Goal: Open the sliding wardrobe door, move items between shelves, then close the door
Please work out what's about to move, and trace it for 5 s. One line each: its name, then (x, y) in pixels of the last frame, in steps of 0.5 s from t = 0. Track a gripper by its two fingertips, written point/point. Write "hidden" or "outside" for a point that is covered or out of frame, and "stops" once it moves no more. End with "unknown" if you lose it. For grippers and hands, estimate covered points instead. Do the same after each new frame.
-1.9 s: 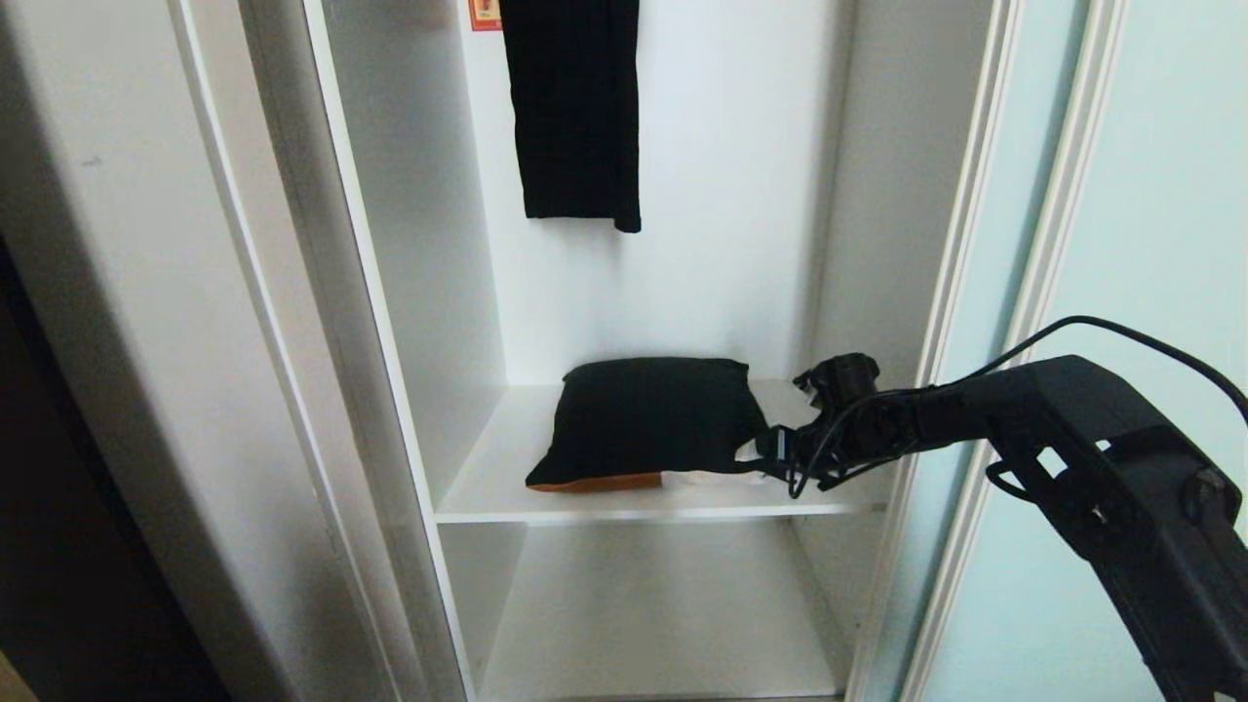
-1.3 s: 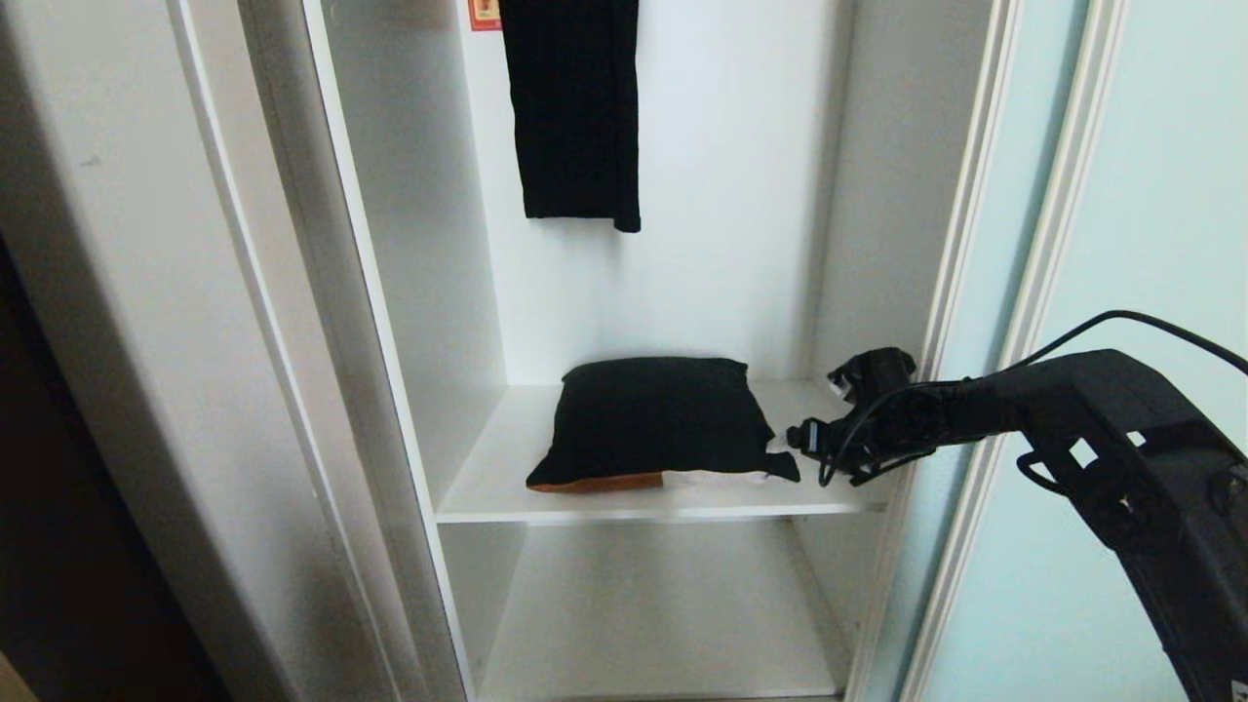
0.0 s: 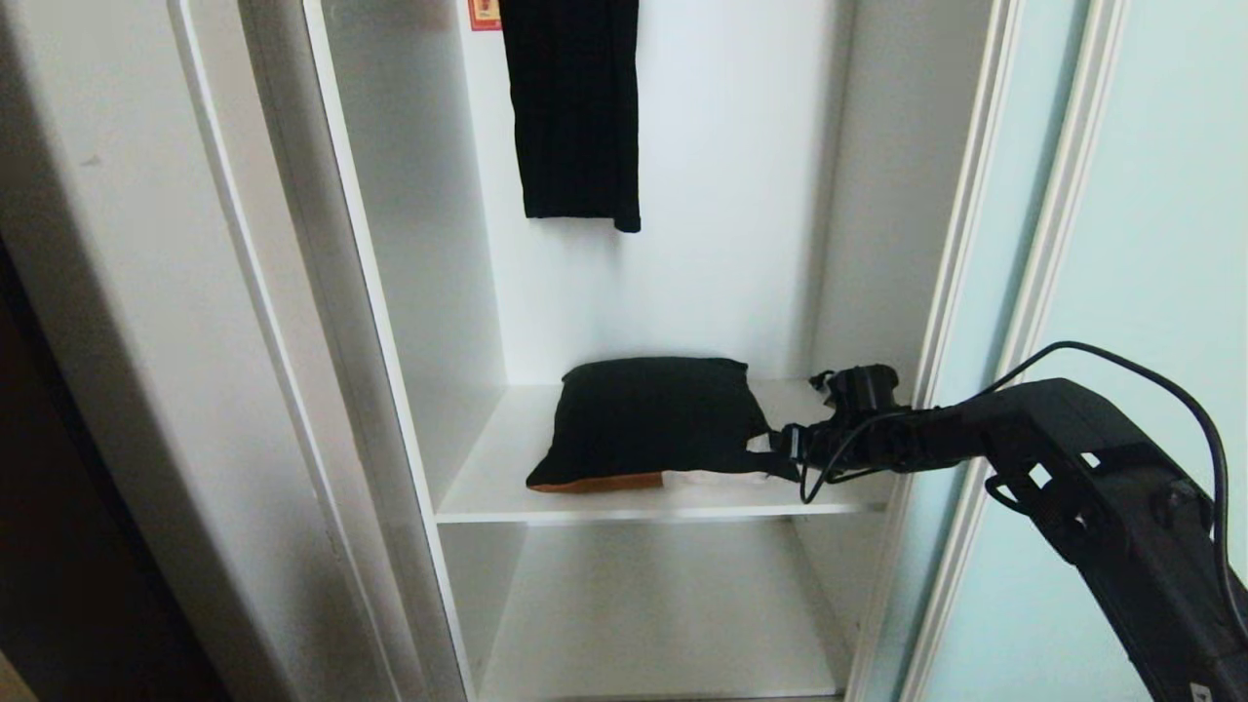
black-backed patchwork cushion: (657, 425) (658, 426) (673, 433) (687, 440) (697, 447) stops
robot's left gripper: outside outside outside outside outside outside (103, 573)/(106, 573) (416, 419)/(417, 419) (535, 441)/(536, 441) (556, 466)/(557, 466) (556, 485)/(559, 484)
robot's right gripper: (747, 438)/(791, 453) (760, 448)/(774, 453) (769, 460)/(770, 461) (806, 473)/(807, 474) (818, 481)/(819, 482) (819, 482)/(820, 482) (815, 480)/(816, 481) (815, 472)/(816, 473) stops

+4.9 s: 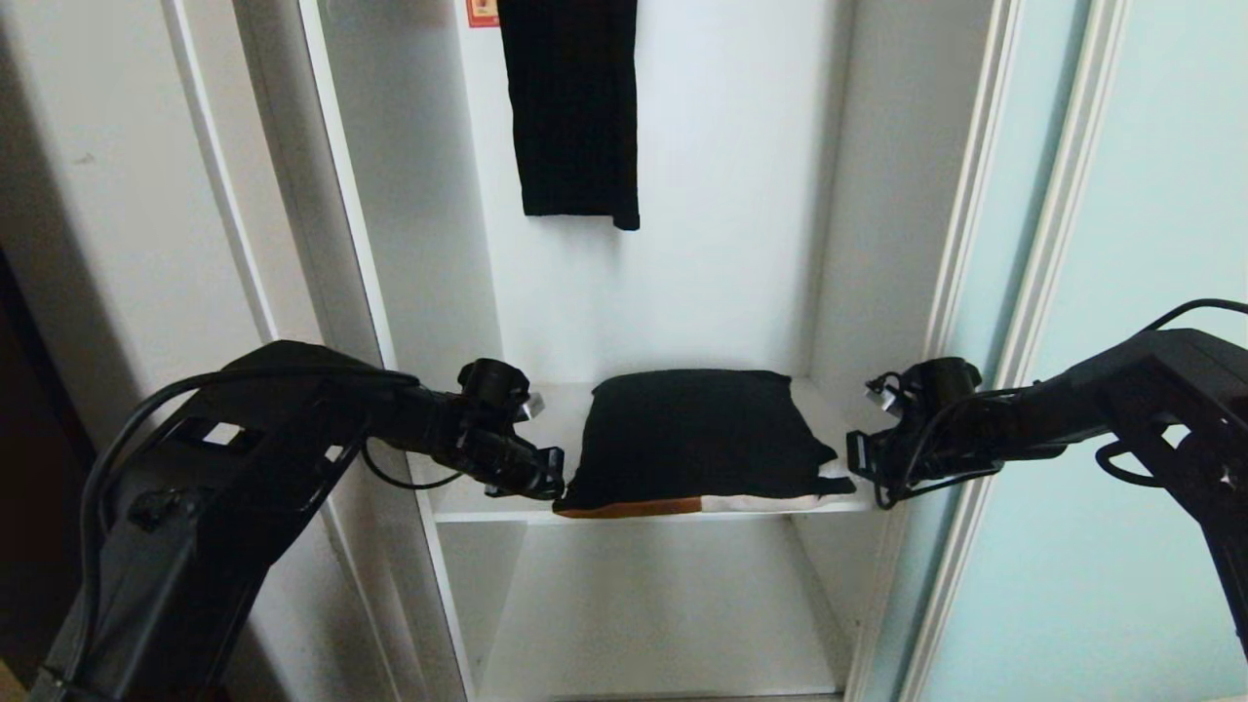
robot's left gripper: (558, 483)/(559, 483) (552, 482)/(582, 479) (549, 499)/(592, 501) (562, 479)/(608, 481) (573, 482)/(615, 482) (574, 473)/(617, 473) (577, 480)/(606, 481) (589, 477)/(590, 477) (588, 468)/(589, 468) (579, 449)/(581, 449) (575, 457)/(576, 457)

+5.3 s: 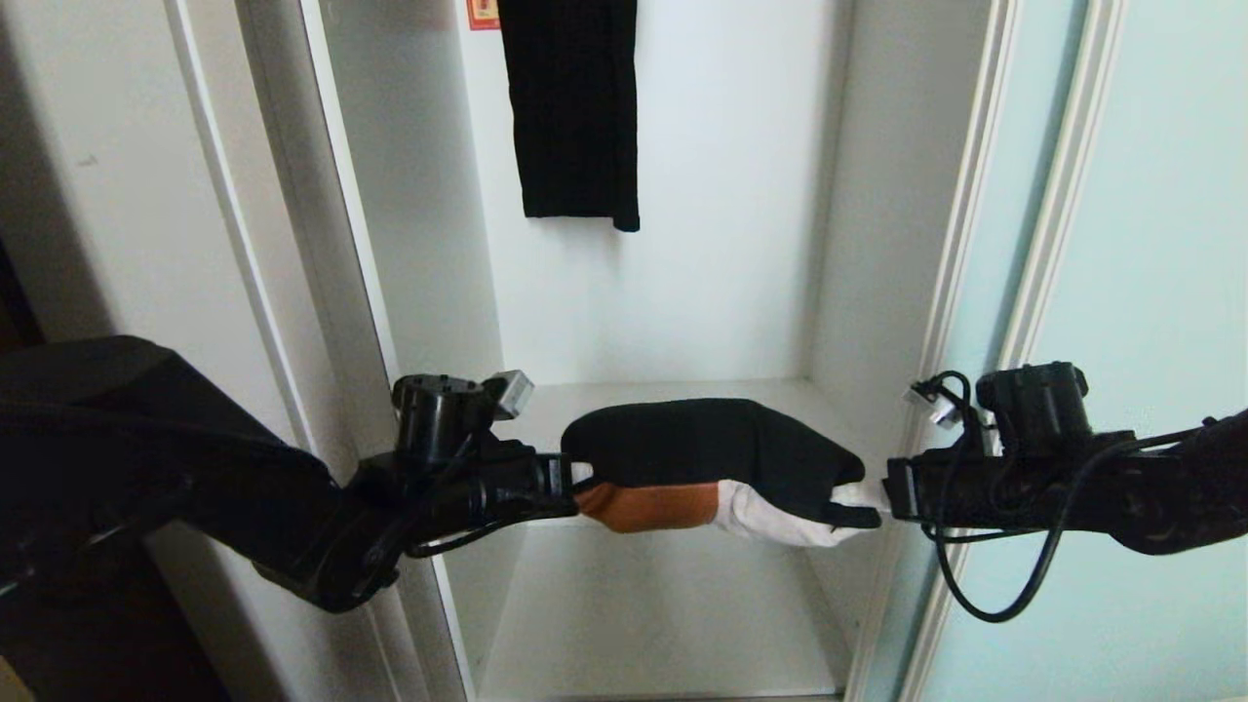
black-backed patchwork cushion: (712, 470) (724, 477) (737, 487) (736, 574) (732, 547) (729, 582) (736, 560) (744, 586) (749, 580) (742, 574) (726, 555)
robot's left gripper: (586, 462)/(587, 462) (590, 469)/(591, 469) (598, 462)/(600, 463) (594, 473)/(596, 474) (595, 470)/(596, 471) (598, 468)/(599, 469) (598, 469)/(600, 469) (600, 482)/(601, 483) (605, 490)/(606, 491) (603, 483)/(605, 484) (597, 465)/(599, 465)
robot's right gripper: (828, 488)/(829, 489) (848, 486)/(848, 486) (873, 481)/(874, 481) (873, 482)/(873, 482) (870, 487)/(870, 487) (871, 486)/(872, 487) (872, 486)/(873, 486) (871, 487)/(872, 487) (870, 489)/(870, 490) (866, 489)/(866, 489) (857, 493)/(858, 493)

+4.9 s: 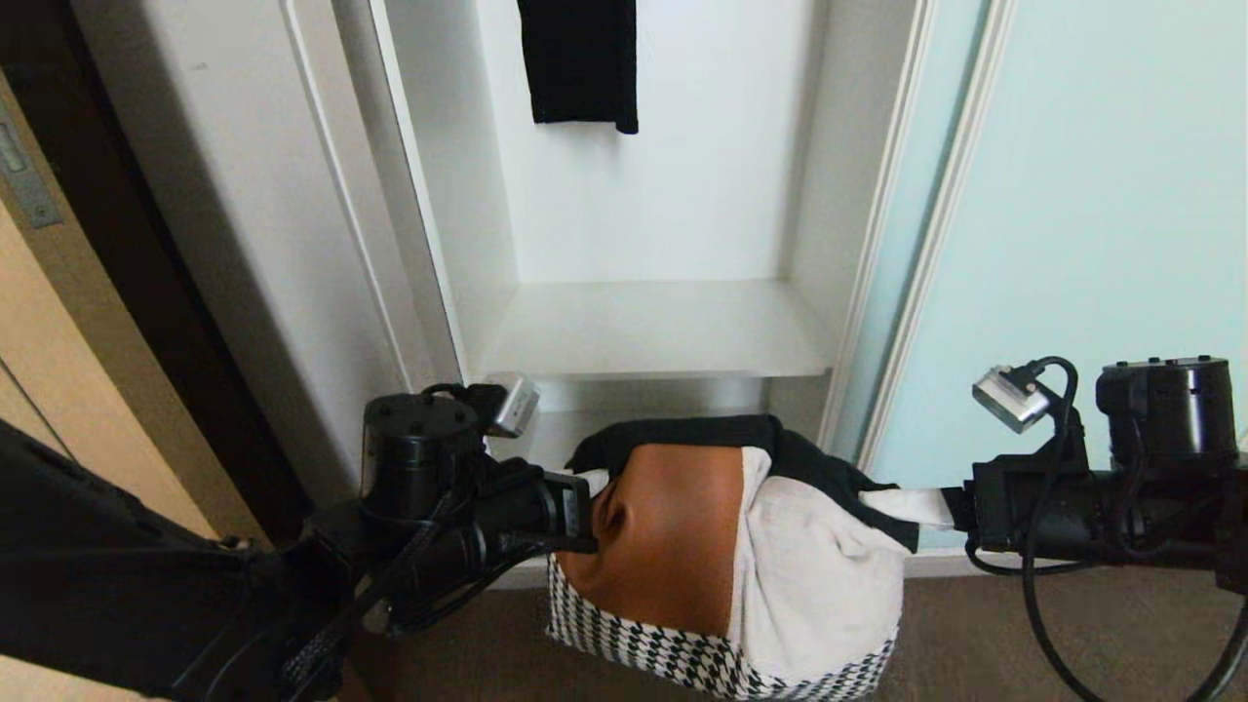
black-backed patchwork cushion: (725, 558) (729, 536) (726, 527) (725, 518) (725, 511) (724, 505) (725, 499) (719, 487) (699, 446) (681, 385) (675, 357)
robot's left gripper: (598, 468)/(600, 468) (592, 461)/(594, 461) (585, 462)/(586, 462) (584, 468)/(586, 468) (584, 467)/(585, 467) (582, 469)/(583, 469) (583, 472)/(585, 472) (580, 463)/(582, 463) (563, 430)/(565, 430) (552, 362)/(554, 362) (546, 331)/(548, 331)
robot's right gripper: (858, 493)/(859, 494) (855, 495)/(855, 495) (852, 495)/(852, 495) (850, 497)/(850, 498) (849, 499)/(849, 500) (848, 501)/(848, 502) (847, 502)/(848, 502) (841, 495)/(842, 495) (813, 449)/(814, 449) (797, 355)/(798, 356) (792, 317)/(793, 317)

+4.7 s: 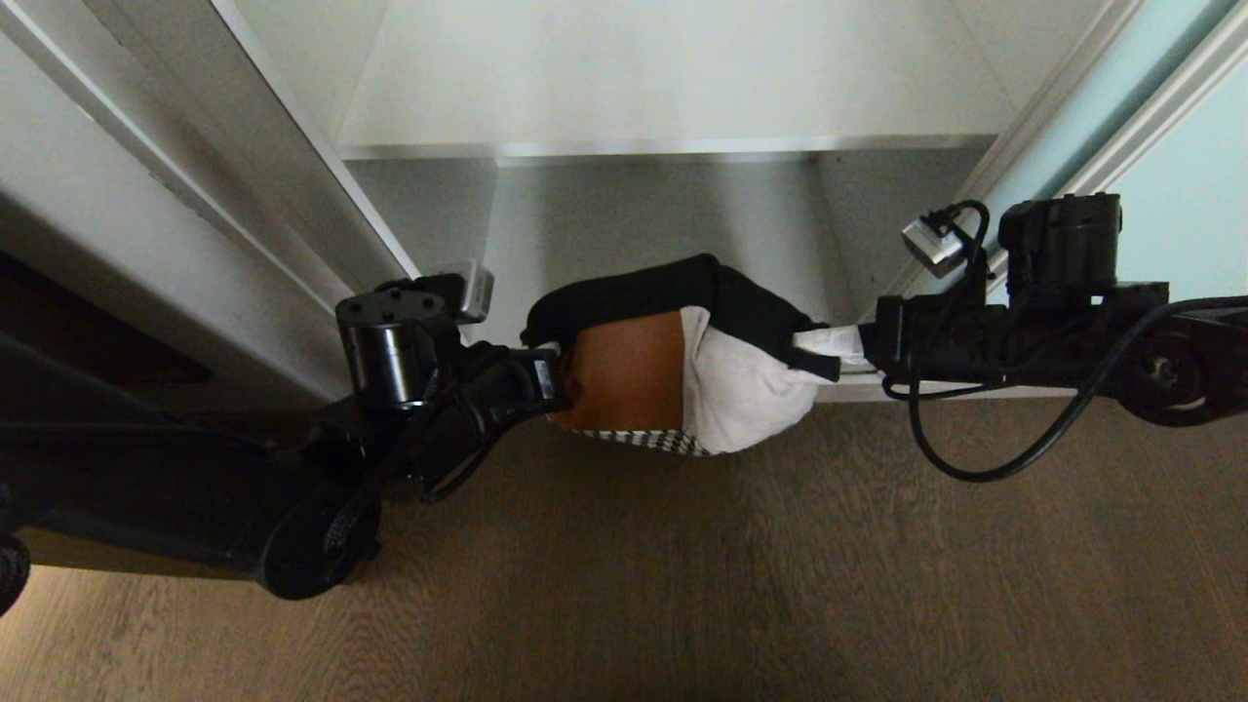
black-backed patchwork cushion: (675, 357) (675, 357) (674, 347) (673, 337) (675, 331) (678, 358) (675, 420) (678, 386) (684, 328) (687, 313) (688, 346)
robot's left gripper: (551, 342)/(553, 342) (543, 344)/(545, 344) (541, 343)/(543, 343) (547, 338)/(549, 338) (553, 270)/(554, 270) (554, 371)/(556, 371) (546, 469)/(547, 469) (548, 412)/(550, 412) (546, 268)/(548, 268) (531, 235)/(533, 234) (537, 324)/(538, 324)
robot's right gripper: (792, 336)/(793, 336) (797, 326)/(798, 326) (801, 325)/(802, 325) (795, 317)/(796, 318) (801, 267)/(801, 268) (791, 346)/(791, 347) (790, 425)/(791, 425) (800, 380)/(801, 380) (806, 274)/(807, 274) (846, 248)/(846, 249) (835, 323)/(835, 323)

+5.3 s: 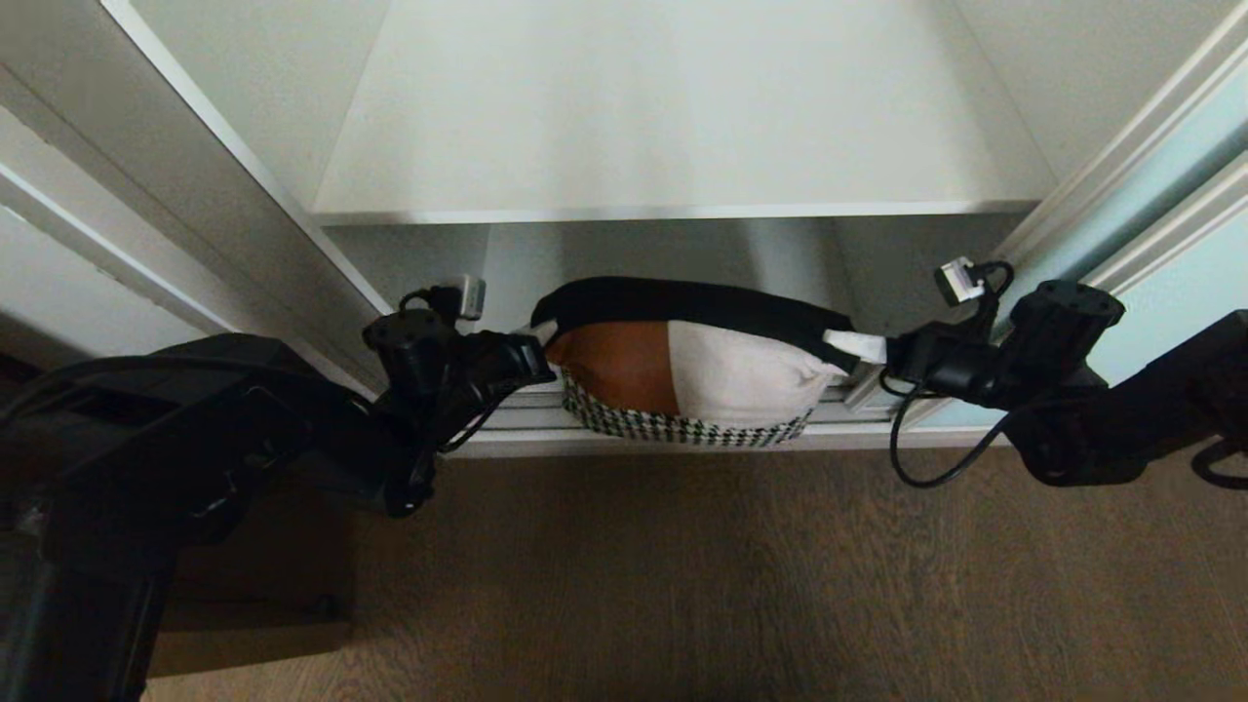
black-backed patchwork cushion: (688, 363) (688, 328) (688, 279) (683, 339) (684, 363) (681, 361) (682, 343) (674, 343) stops
robot's left gripper: (539, 320)/(540, 320) (535, 244)/(536, 244) (510, 203)/(511, 203) (522, 261)/(523, 261) (542, 320)/(543, 320) (532, 330)/(533, 330) (494, 309)/(496, 309) (492, 321)/(493, 321) (555, 357)/(579, 357) (610, 355)/(657, 356) (628, 349)/(682, 351)
robot's right gripper: (829, 329)/(829, 329) (836, 264)/(836, 264) (849, 256)/(848, 256) (837, 303)/(837, 303) (824, 344)/(823, 344) (815, 348)/(815, 348) (814, 348)/(814, 348) (804, 348)/(804, 348) stops

